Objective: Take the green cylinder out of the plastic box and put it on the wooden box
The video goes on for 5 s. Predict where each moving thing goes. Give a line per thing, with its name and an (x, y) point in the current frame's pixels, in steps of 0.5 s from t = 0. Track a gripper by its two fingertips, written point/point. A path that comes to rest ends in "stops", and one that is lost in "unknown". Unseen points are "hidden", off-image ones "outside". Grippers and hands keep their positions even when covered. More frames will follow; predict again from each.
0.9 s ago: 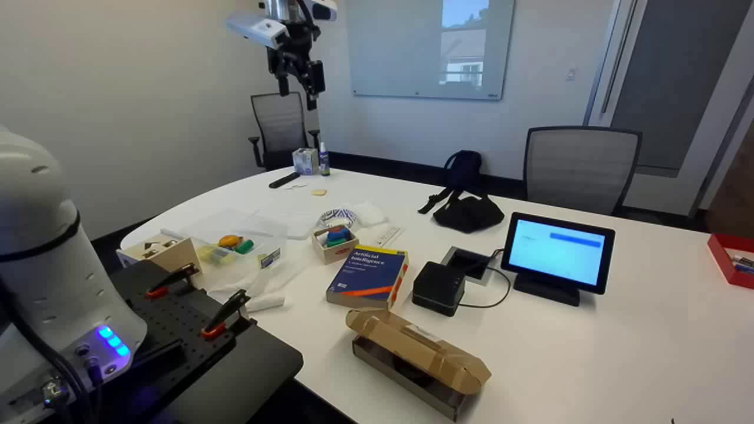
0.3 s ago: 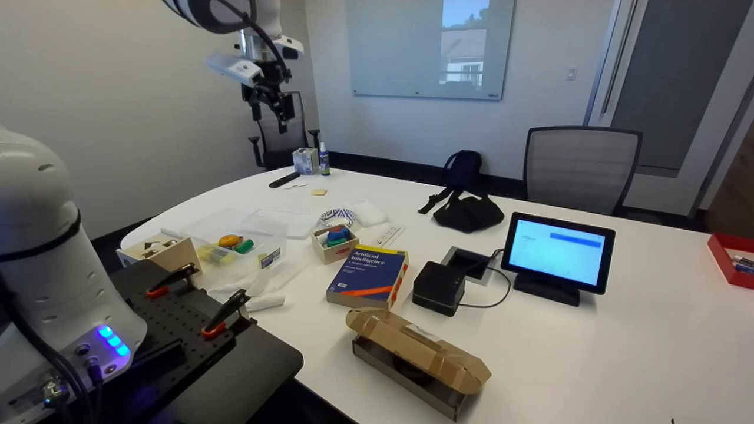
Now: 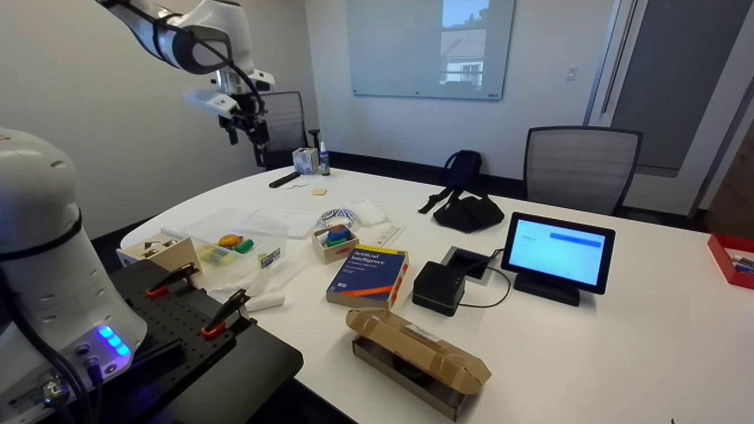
green cylinder: (244, 246) (244, 246) (244, 246) (244, 246) (244, 247) (243, 234) (262, 209) (309, 202) (327, 214) (332, 226) (335, 227)
gripper: (259, 156)/(236, 146) (234, 201)/(213, 192) (247, 238)/(229, 231) (252, 243)/(235, 237) (253, 249)/(244, 246) (249, 246)/(243, 244) (263, 207)/(257, 205) (323, 202)/(318, 198) (334, 218)/(330, 215) (336, 227)/(332, 223) (336, 221)/(328, 213)

